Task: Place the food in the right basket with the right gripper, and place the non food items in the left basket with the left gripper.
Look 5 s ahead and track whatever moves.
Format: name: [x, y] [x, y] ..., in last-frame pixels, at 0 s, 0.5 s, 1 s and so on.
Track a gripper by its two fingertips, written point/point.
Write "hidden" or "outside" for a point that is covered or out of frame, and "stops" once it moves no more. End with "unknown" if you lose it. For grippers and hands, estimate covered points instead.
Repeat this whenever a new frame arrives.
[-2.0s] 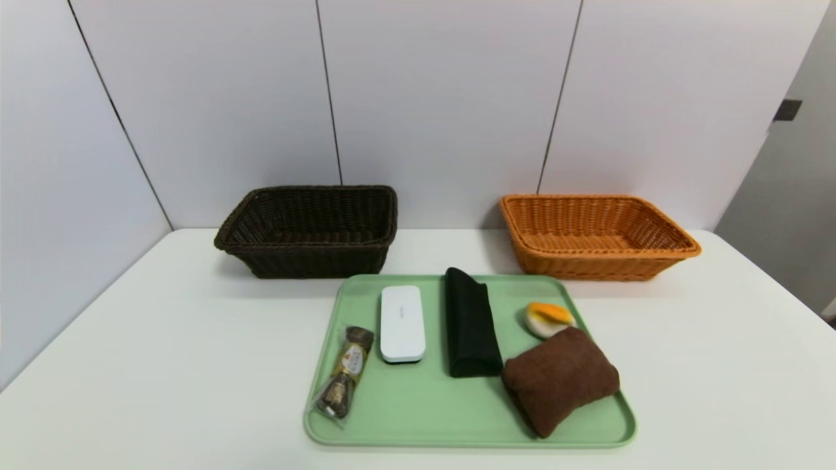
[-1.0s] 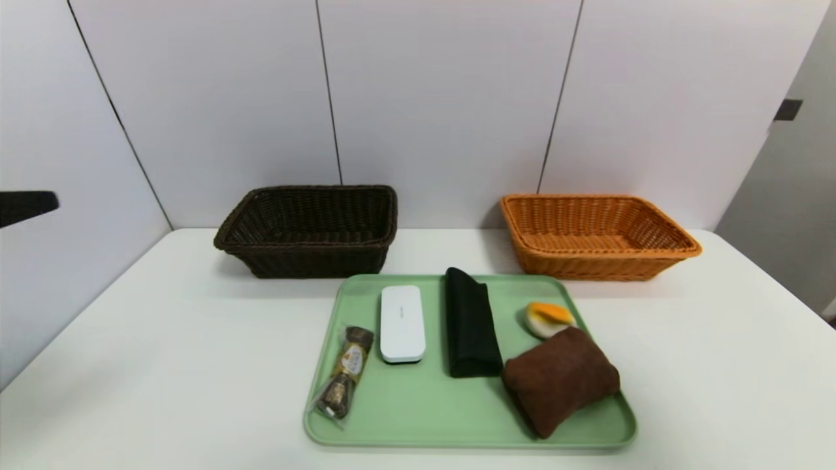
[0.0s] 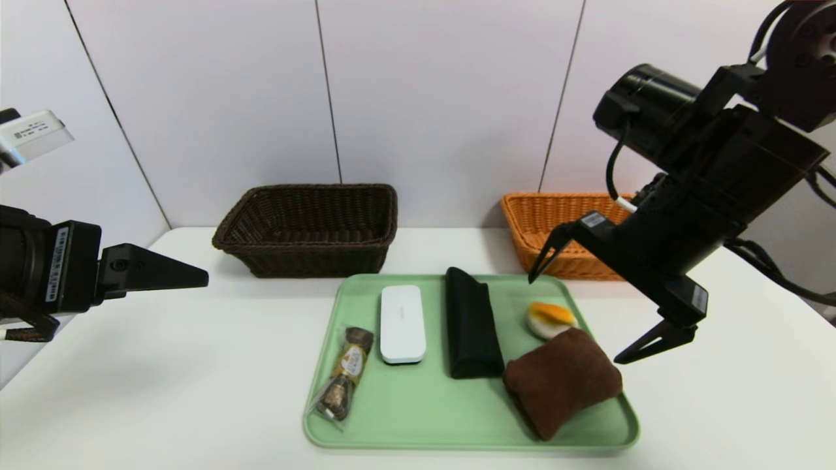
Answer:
brown folded cloth: [560, 380] [560, 380] [560, 380] [560, 380] [560, 381] [561, 382] [573, 358] [578, 209] [504, 173] [430, 137] [375, 135]
robot's left gripper: [126, 291]/[203, 276] [136, 298]/[211, 285] [133, 301]/[208, 288] [131, 312]/[207, 301] [129, 319]/[204, 309] [125, 320]/[200, 310] [120, 317]/[196, 307] [117, 317]/[193, 308] [120, 322]/[195, 315] [127, 335]/[202, 331] [127, 348]/[202, 346]
robot's right gripper: [535, 285]/[615, 357] [537, 331]/[619, 395] [538, 342]/[612, 404] [532, 352]/[599, 414] [533, 360]/[586, 410] [552, 376]/[566, 389] [571, 365]/[586, 380] [555, 179]/[567, 196] [456, 47]/[469, 63] [402, 73]/[416, 82] [367, 131]/[379, 133]

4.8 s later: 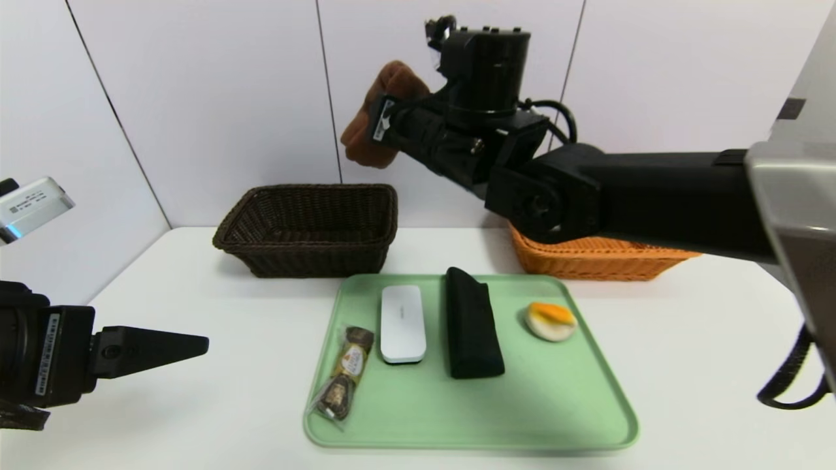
brown folded cloth: [385, 115] [362, 163] [361, 185] [361, 201] [355, 209] [335, 222] [317, 227] stops
robot's left gripper: [128, 344]/[203, 341] [129, 348]/[203, 346] [128, 350]/[202, 349] [130, 352]/[204, 352] [130, 348]/[204, 348] [132, 343]/[205, 343] [139, 329]/[210, 327] [131, 346]/[202, 347] [112, 368]/[181, 372] stops
robot's right gripper: [377, 112]/[390, 116] [357, 159]/[368, 160] [354, 185]/[365, 184] [347, 196]/[371, 194] [338, 187]/[380, 183] [353, 172]/[403, 168] [350, 132]/[413, 148] [323, 257]/[409, 296] [279, 289]/[362, 338] [304, 325]/[379, 364] [309, 340]/[380, 375]

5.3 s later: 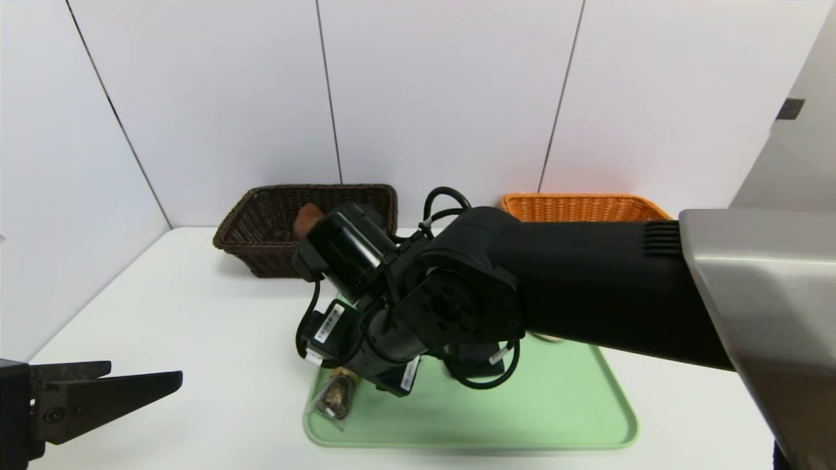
wrapped chocolate pack: [345, 375] [345, 375] [345, 375] [342, 373] [346, 330] [361, 280] [522, 181] [568, 186] [564, 218] [558, 235] [557, 235]
robot's left gripper: [108, 367]/[177, 373] [108, 368]/[177, 373] [108, 367]/[176, 373] [107, 365]/[176, 371] [106, 365]/[175, 370] [106, 364]/[175, 368] [111, 359]/[180, 363] [118, 350]/[187, 352] [119, 350]/[188, 352] [121, 349]/[190, 351] [129, 349]/[199, 347]
robot's right gripper: [311, 345]/[381, 381] [320, 349]/[388, 379] [319, 350]/[376, 375] [347, 366]/[349, 367] [347, 356]/[349, 358] [372, 255]/[375, 256] [547, 147]/[548, 149] [578, 189]/[579, 191] [573, 219]/[574, 220] [562, 208]/[582, 233] [568, 157]/[601, 200]

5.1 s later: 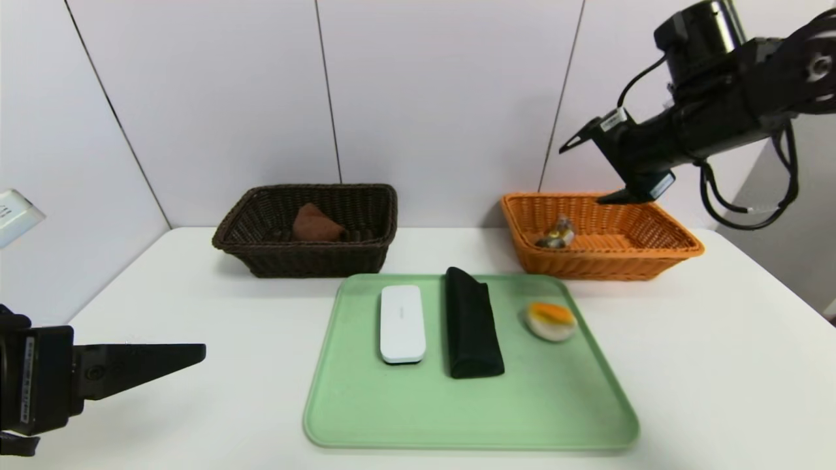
orange and white toy food: [550, 321] [550, 321] [550, 321] [550, 321] [550, 321] [550, 321] [549, 320] [548, 297] [549, 231] [609, 161] [617, 193]
robot's left gripper: [130, 351]/[200, 346] [132, 356]/[203, 350] [129, 354]/[199, 347] [126, 351]/[196, 343] [131, 337]/[199, 329] [126, 338]/[195, 329] [121, 339]/[189, 331] [115, 339]/[182, 331] stops
robot's right gripper: [567, 151]/[603, 197] [569, 199]/[626, 258] [543, 263]/[601, 318] [543, 281]/[597, 332] [535, 292]/[585, 341] [529, 293]/[577, 342] [539, 305]/[561, 327] [551, 310]/[552, 311] [556, 222]/[558, 224] [627, 155]/[628, 156] [625, 188]/[626, 190]

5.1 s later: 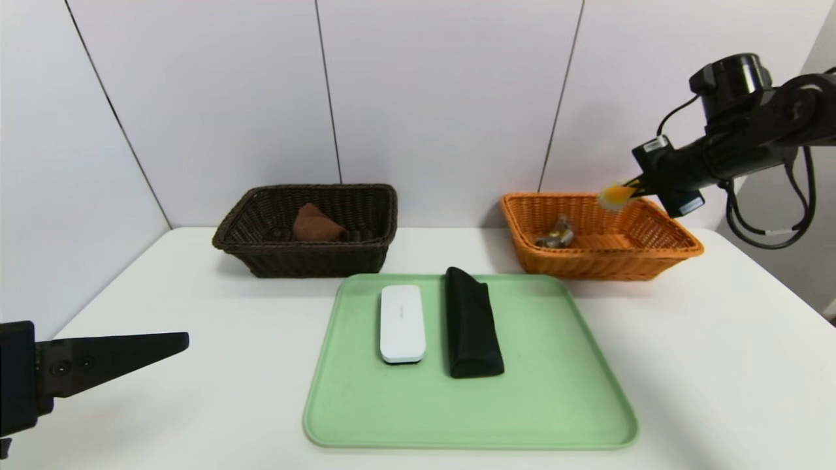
orange and white toy food: [618, 197] [609, 226] [610, 232] [612, 237] [614, 241] stops
robot's left gripper: [116, 342]/[183, 336] [117, 343]/[185, 336] [119, 343]/[187, 336] [124, 338]/[192, 331] [137, 320]/[204, 311] [145, 296]/[211, 283] [171, 270]/[244, 244] [295, 255]/[382, 249] [383, 266]/[469, 272] [449, 285]/[527, 293] [450, 296]/[521, 306]
robot's right gripper: [624, 193]/[625, 195] [616, 223]/[617, 224] [607, 220]/[617, 234] [599, 200]/[624, 232] [604, 178]/[643, 213] [597, 171]/[646, 203] [606, 178]/[673, 208] [689, 214]/[779, 228] [786, 245]/outside [777, 277]/outside [765, 310]/outside

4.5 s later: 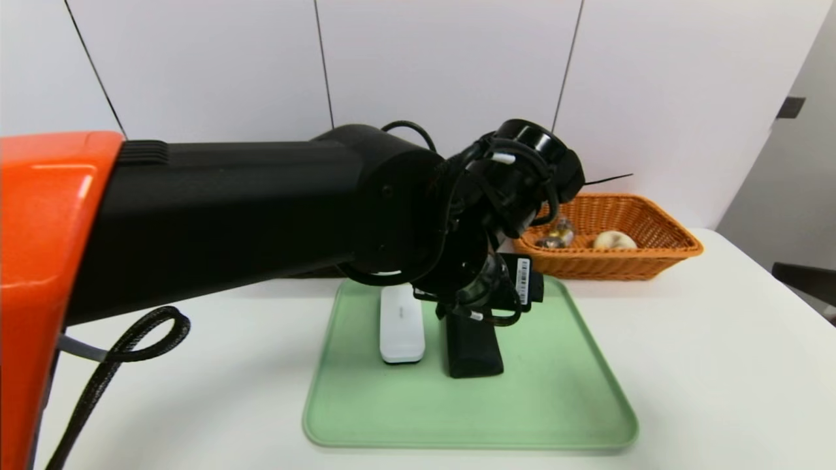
black glasses case: [473, 326] [473, 326] [473, 326] [473, 326] [473, 326] [471, 326] [470, 324] [485, 318] [472, 253] [392, 190] [294, 156]
robot's left gripper: [446, 283]/[525, 292] [450, 295]/[522, 305] [443, 300]/[509, 308] [441, 306]/[503, 315] [437, 307]/[498, 316] [440, 311]/[498, 321] [456, 314]/[482, 318] [481, 311]/[500, 314] [497, 246]/[518, 246] [377, 144]/[394, 137] [291, 153]/[304, 141]
robot's right gripper: [778, 274]/outside [765, 308]/outside [768, 320]/outside [762, 322]/outside [750, 305]/[830, 297] [746, 305]/[826, 298] [746, 305]/[826, 297] [745, 306]/[825, 298] [747, 307]/[826, 300] [743, 308]/[823, 300] [739, 313]/[818, 305]

